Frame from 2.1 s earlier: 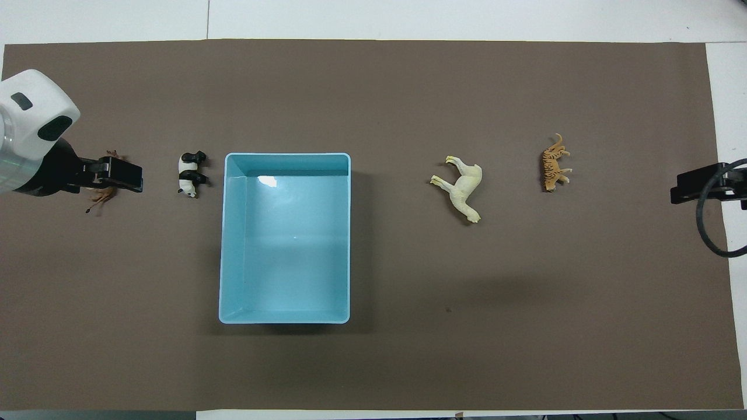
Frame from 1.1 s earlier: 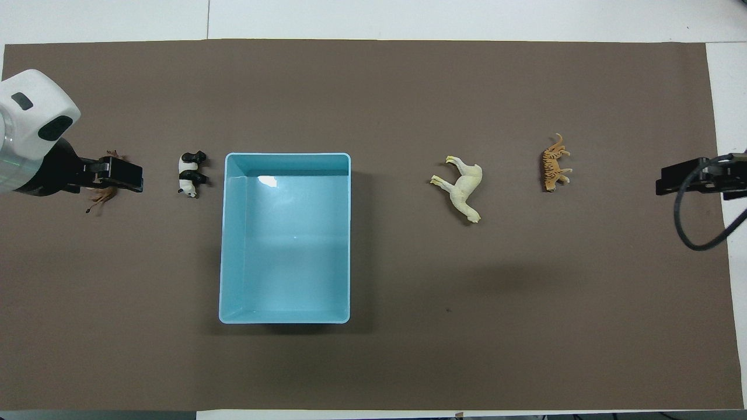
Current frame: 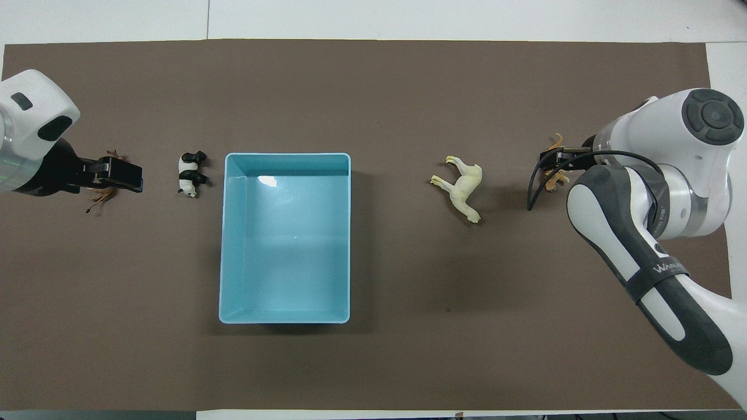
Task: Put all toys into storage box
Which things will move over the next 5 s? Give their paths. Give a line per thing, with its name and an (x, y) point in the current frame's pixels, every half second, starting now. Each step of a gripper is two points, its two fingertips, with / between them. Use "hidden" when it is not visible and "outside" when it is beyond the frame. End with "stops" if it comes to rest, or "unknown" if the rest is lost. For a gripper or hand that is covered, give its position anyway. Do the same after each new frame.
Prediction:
black and white toy panda: (190, 174) (190, 174) (190, 174) (190, 174) (190, 174) (190, 174) (187, 169) (177, 160) (203, 176) (275, 233) (281, 255)
orange toy tiger: (554, 166) (554, 166) (554, 166) (554, 166) (557, 165) (564, 161) (585, 156) (610, 154) (625, 158) (605, 163) (512, 184)
robot's left gripper: (135, 184)/(76, 185) (130, 181)/(70, 183) (155, 166)/(104, 168) (177, 177)/(134, 180) (200, 182)/(159, 185) (207, 175)/(167, 179) (202, 175)/(179, 177) (189, 156)/(164, 160) (216, 170)/(189, 179) (293, 229)/(261, 241) (225, 199)/(176, 211)
robot's right gripper: (589, 169)/(545, 166) (577, 173)/(536, 170) (577, 168)/(536, 168) (572, 167)/(536, 167) (559, 168)/(547, 168) (559, 167)/(546, 167) (576, 152)/(563, 153) (610, 152)/(595, 153) (625, 160)/(608, 161) (613, 162)/(595, 164) (522, 180)/(505, 180)

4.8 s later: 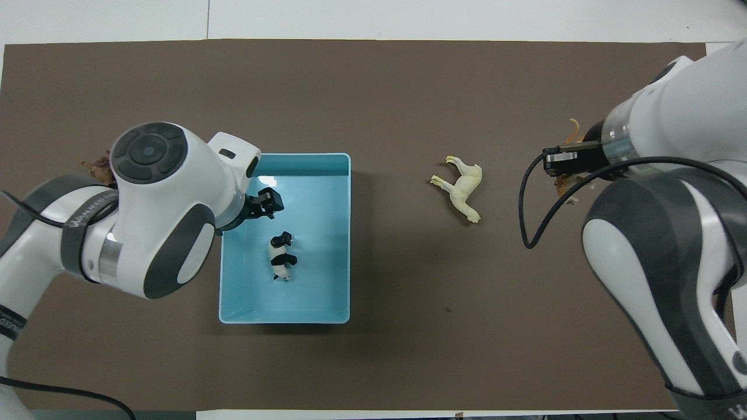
orange toy tiger: (571, 168) (409, 212) (308, 259) hidden (310, 272) stops
brown toy lion: (106, 181) (106, 181) (106, 181) (106, 181) (107, 179) (110, 177) (117, 174) (160, 182) (266, 209) (295, 204) (294, 203)
cream toy llama: (461, 188) (461, 188) (461, 188) (461, 188) (461, 188) (461, 188) (461, 188) (461, 188) (461, 188) (462, 189) (430, 182)
robot's left gripper: (267, 212)/(221, 228) (131, 182)/(81, 185) (111, 166)/(64, 163) (117, 165)/(73, 160) (117, 165)/(73, 161) (119, 167)/(88, 164) (125, 161)/(105, 161) (160, 169)/(137, 176) (274, 204)/(252, 215) (255, 189)/(210, 212) (132, 197)/(73, 206)
robot's right gripper: (569, 169)/(552, 169) (405, 212)/(388, 211) (310, 260)/(295, 260) (323, 264)/(285, 258) (409, 193)/(358, 183) (488, 174)/(444, 155) (493, 189)/(454, 171) (489, 193)/(452, 176) (483, 192)/(447, 176) (471, 187)/(456, 180) (464, 175)/(448, 169)

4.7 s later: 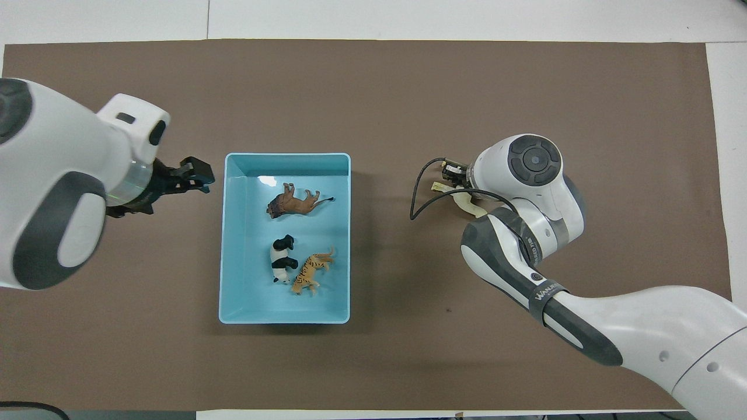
cream toy llama: (463, 190) (406, 182) (289, 239) hidden (292, 278) stops
robot's left gripper: (201, 186)/(150, 206) (127, 199)/(67, 205) (117, 205)/(57, 206) (118, 203)/(59, 203) (118, 199)/(59, 199) (130, 198)/(72, 196) stops
robot's right gripper: (470, 188)/(455, 181) (425, 177)/(407, 170) (308, 234)/(289, 228) (301, 273)/(268, 260) (388, 205)/(342, 181) (505, 151)/(453, 144) (505, 151)/(453, 144) (528, 141)/(475, 141) (700, 151)/(637, 160) (689, 156)/(628, 164) (716, 187)/(652, 193)

